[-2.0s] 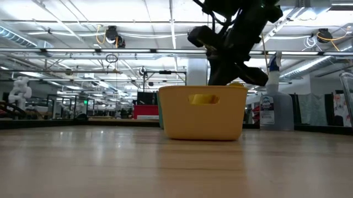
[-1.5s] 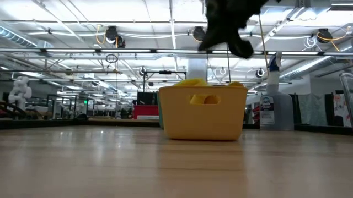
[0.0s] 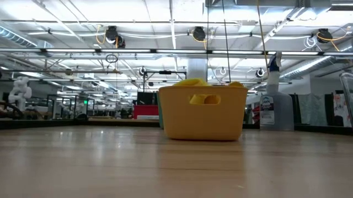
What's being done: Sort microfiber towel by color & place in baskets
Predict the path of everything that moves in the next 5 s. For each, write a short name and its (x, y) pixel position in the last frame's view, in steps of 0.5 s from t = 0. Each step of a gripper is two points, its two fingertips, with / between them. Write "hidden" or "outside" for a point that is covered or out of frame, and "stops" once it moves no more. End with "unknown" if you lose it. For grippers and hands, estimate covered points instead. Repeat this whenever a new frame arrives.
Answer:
robot's left gripper: outside (114, 13)/(114, 13) (103, 42)/(103, 42) (103, 44)/(103, 43) (96, 51)/(96, 51) (88, 48)/(88, 48) (82, 48)/(82, 48) stops
robot's right gripper: outside outside (264, 27)/(264, 27) (266, 49)/(266, 49) (270, 58)/(270, 58) (270, 60)/(270, 60) (270, 59)/(270, 59) (274, 55)/(274, 55) (282, 48)/(282, 48) stops

